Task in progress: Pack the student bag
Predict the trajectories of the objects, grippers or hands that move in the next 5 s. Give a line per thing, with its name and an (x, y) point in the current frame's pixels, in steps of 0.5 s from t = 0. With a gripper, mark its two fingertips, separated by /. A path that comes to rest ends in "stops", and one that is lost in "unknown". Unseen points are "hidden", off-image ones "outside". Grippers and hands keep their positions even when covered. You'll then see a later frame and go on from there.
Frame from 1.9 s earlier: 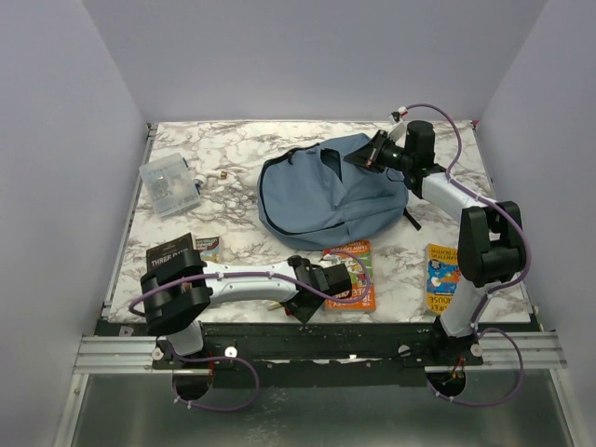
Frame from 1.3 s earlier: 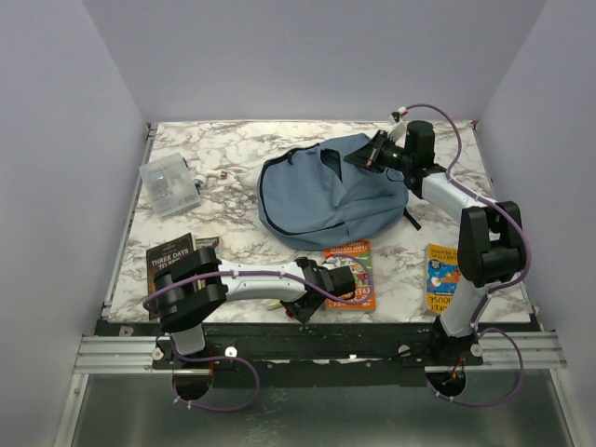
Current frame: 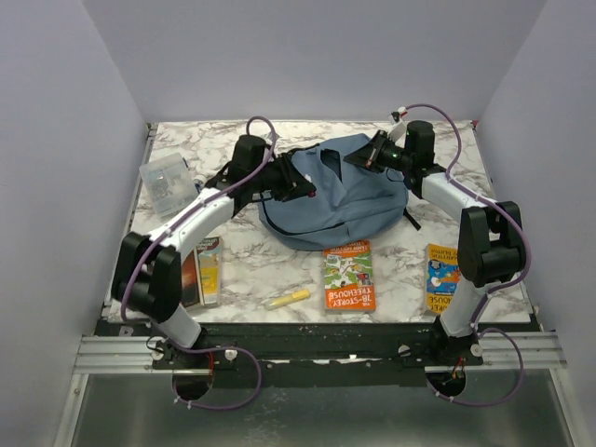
red and white marker: (309, 185) (331, 162) hidden hidden hidden hidden hidden hidden hidden hidden hidden
yellow highlighter: (288, 299) (288, 299) (288, 299) (288, 299) (288, 299) (288, 299) (288, 299) (287, 299) (287, 256) (287, 213) (290, 172)
robot's left gripper: (310, 191)/(314, 188) (332, 167)/(335, 162) (331, 163)/(336, 156) (319, 177)/(330, 163) (300, 205)/(317, 198) (303, 262)/(326, 274) (293, 288)/(314, 303) (292, 293)/(302, 300) (294, 291)/(299, 295) (290, 232)/(297, 233) (278, 161)/(283, 157)

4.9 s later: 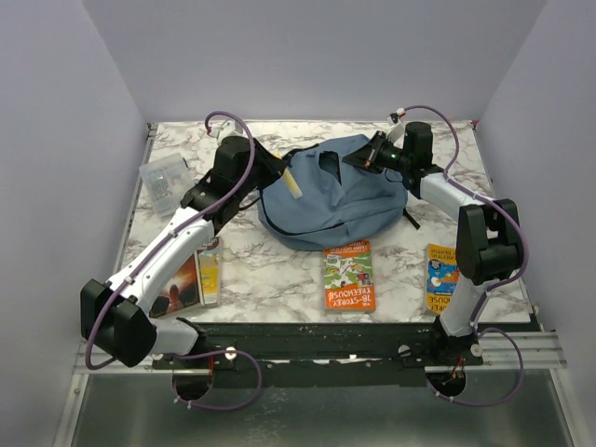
blue backpack: (332, 194) (332, 194) (332, 194) (332, 194) (332, 194) (331, 194) (329, 194) (324, 196) stops
yellow highlighter: (288, 175) (300, 167) (311, 163) (322, 159) (327, 171) hidden hidden hidden hidden hidden hidden
robot's left gripper: (278, 167)/(284, 164) (287, 150)/(290, 144) (306, 149)/(309, 144) (312, 153)/(315, 148) (319, 174)/(335, 158) (307, 167)/(321, 156) (315, 171)/(320, 168) (317, 175)/(318, 174) (291, 173)/(305, 167) (296, 188)/(307, 184) (305, 186)/(307, 185)
robot's right gripper: (343, 160)/(343, 160) (343, 160)/(343, 160) (342, 160)/(342, 160) (342, 159)/(342, 159) (342, 159)/(342, 159) (342, 159)/(342, 159) (340, 161)/(340, 161) (326, 178)/(328, 178) (329, 186)/(334, 187) (329, 194)/(332, 195) (326, 192)/(332, 195)

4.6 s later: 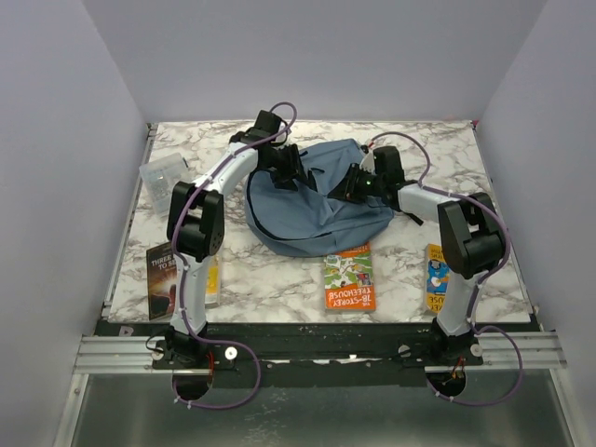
robot's left gripper: (297, 188)/(308, 183) (306, 186)/(307, 185) (307, 186)/(308, 186) (309, 186)/(310, 186) (311, 187)/(311, 187) (304, 189)/(315, 183) (287, 176)/(294, 166) (299, 177)/(304, 165) (303, 166)/(303, 164) (301, 161)/(301, 161) (300, 160)/(300, 160)
robot's right gripper: (330, 196)/(332, 197) (325, 188)/(332, 192) (318, 172)/(321, 180) (314, 163)/(316, 172) (311, 165)/(314, 173) (310, 172)/(310, 172) (308, 169)/(308, 169) (309, 167)/(309, 167) (309, 167)/(309, 167) (315, 182)/(315, 182) (329, 216)/(329, 216)

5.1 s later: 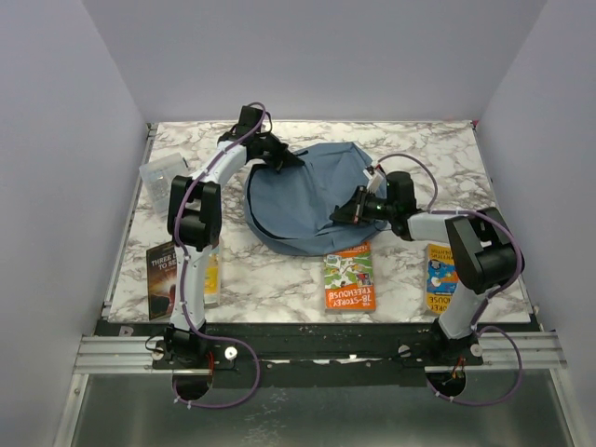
blue backpack: (316, 199) (318, 200) (319, 200) (319, 200) (319, 200) (301, 187) stops
robot's left gripper: (300, 161)/(300, 161) (288, 161)/(297, 147) (263, 166)/(283, 154) (240, 195)/(259, 186) (255, 205)/(256, 204) (257, 220)/(257, 220) (260, 221)/(260, 221) (262, 225)/(262, 225) (262, 229)/(262, 229) stops
robot's right gripper: (331, 218)/(331, 218) (335, 215)/(338, 216) (338, 204)/(349, 207) (300, 175)/(311, 178) (330, 215)/(345, 218) (324, 187)/(339, 189) (277, 163)/(291, 162) (254, 174)/(261, 174) (243, 187)/(251, 185) (247, 189)/(255, 187) (244, 189)/(244, 189)

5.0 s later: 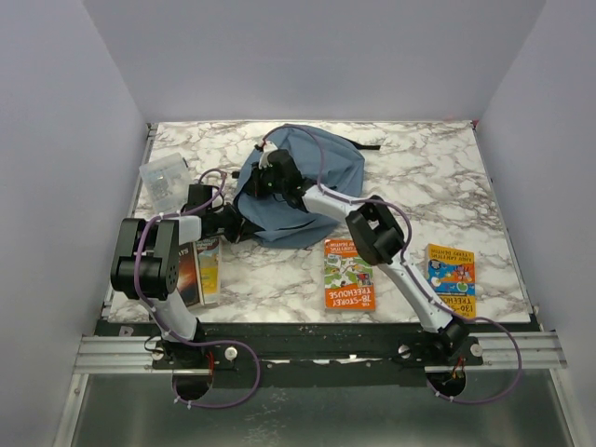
blue backpack: (299, 186) (300, 188) (302, 191) (303, 192) stops
robot's left gripper: (264, 230)/(265, 230) (252, 217)/(261, 206) (232, 177)/(247, 164) (242, 191)/(258, 181) (252, 188)/(258, 184) (257, 185)/(257, 185) (254, 185)/(254, 185) (251, 184)/(253, 182) (241, 210)/(253, 197) (277, 231)/(284, 223) (269, 224)/(269, 224)
robot's right gripper: (244, 190)/(244, 190) (248, 196)/(248, 196) (250, 196)/(250, 196) (249, 195)/(249, 195) (249, 194)/(249, 194) (253, 201)/(253, 201) (278, 235)/(278, 235) (326, 239)/(326, 239) (309, 237)/(309, 237) (308, 238)/(308, 238) (337, 238)/(337, 238)

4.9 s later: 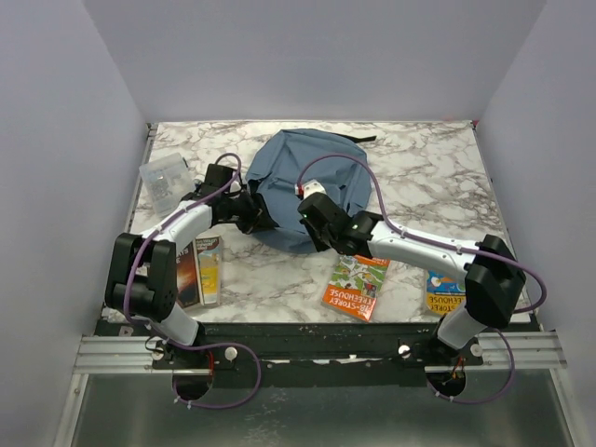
robot's left gripper: (275, 224)/(275, 224) (265, 224)/(265, 224) (267, 230)/(267, 230) (269, 232)/(269, 232) (269, 232)/(269, 232) (268, 233)/(268, 233) (268, 233)/(268, 233) (270, 237)/(272, 235) (254, 245)/(267, 230) (259, 237)/(261, 233) (256, 235)/(260, 229)
robot's right gripper: (319, 235)/(319, 235) (355, 227)/(355, 227) (294, 231)/(305, 232) (289, 241)/(298, 242) (298, 242)/(298, 242) (335, 218)/(335, 218) (366, 199)/(366, 199) (338, 208)/(351, 203) (296, 242)/(304, 236) (295, 258)/(298, 256) (293, 256)/(296, 254)

